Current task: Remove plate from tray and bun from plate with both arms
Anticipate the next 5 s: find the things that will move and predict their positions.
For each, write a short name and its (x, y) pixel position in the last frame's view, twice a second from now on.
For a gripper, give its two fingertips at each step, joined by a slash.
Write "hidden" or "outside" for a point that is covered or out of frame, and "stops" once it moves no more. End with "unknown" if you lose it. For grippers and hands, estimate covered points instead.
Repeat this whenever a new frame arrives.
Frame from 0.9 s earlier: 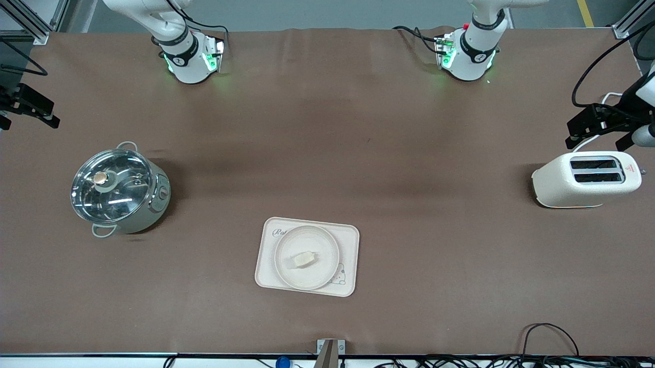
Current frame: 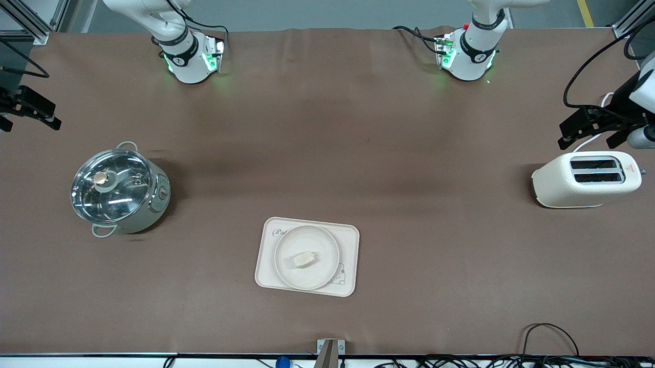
round cream plate: (307, 258) (307, 258) (307, 258) (307, 258) (307, 258) (307, 258) (313, 241) (320, 218) (328, 194) (331, 186) (332, 186)
small pale bun: (303, 260) (303, 260) (303, 260) (303, 260) (303, 260) (303, 260) (310, 243) (320, 219) (331, 194) (334, 186) (335, 186)
robot's left gripper: (562, 147)/(607, 146) (548, 145)/(593, 145) (537, 144)/(582, 145) (538, 144)/(583, 145) (539, 144)/(583, 145) (539, 144)/(584, 145) (539, 144)/(584, 145) (539, 144)/(584, 145) (538, 143)/(583, 144) (512, 132)/(553, 130) (391, 148)/(425, 147)
robot's right gripper: (12, 127)/(57, 126) (68, 164)/(106, 160) (189, 213)/(219, 210) (246, 242)/(272, 243) (257, 261)/(282, 262) (267, 264)/(284, 265) (278, 265)/(280, 266) (286, 251)/(287, 251) (305, 198)/(306, 198) (302, 188)/(313, 186) (262, 186)/(285, 181)

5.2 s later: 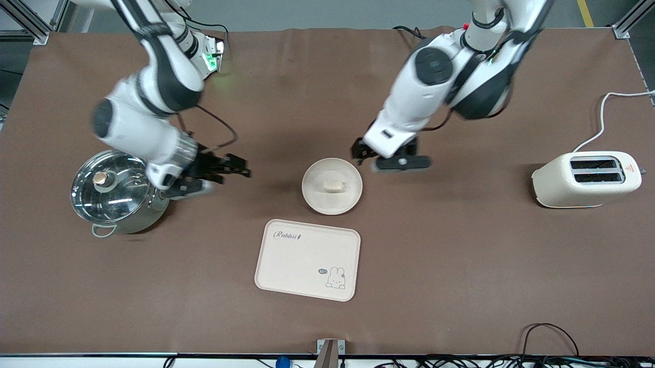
small pale bun: (335, 186) (335, 186) (335, 186) (333, 185) hidden (453, 229) (452, 227) stops
robot's left gripper: (360, 162)/(392, 161) (327, 187)/(354, 184) (325, 190)/(350, 185) (323, 186)/(340, 182) (331, 187)/(335, 186) (413, 211)/(417, 211) (460, 227)/(466, 227) (454, 229)/(480, 231) (476, 219)/(511, 223) (509, 163)/(552, 165) (543, 128)/(587, 129)
robot's right gripper: (224, 181)/(249, 175) (90, 164)/(125, 162) (46, 155)/(85, 155) (21, 141)/(61, 143) (28, 139)/(68, 142) (31, 139)/(71, 141) (33, 139)/(73, 141) (38, 139)/(78, 141) stops

